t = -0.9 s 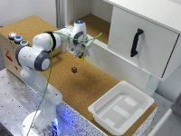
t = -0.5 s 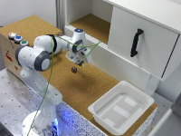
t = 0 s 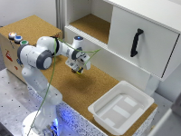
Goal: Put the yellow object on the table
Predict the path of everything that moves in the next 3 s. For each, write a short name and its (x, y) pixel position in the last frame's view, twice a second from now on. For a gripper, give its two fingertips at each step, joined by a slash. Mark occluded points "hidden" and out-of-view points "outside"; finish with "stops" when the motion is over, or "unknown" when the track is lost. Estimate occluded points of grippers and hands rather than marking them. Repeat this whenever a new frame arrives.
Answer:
gripper: (82, 69)/(80, 67) (83, 69)/(81, 67) (86, 69)/(79, 65) (86, 69)/(79, 65) (86, 69)/(79, 65) (86, 69)/(79, 64) (82, 64)/(75, 60)

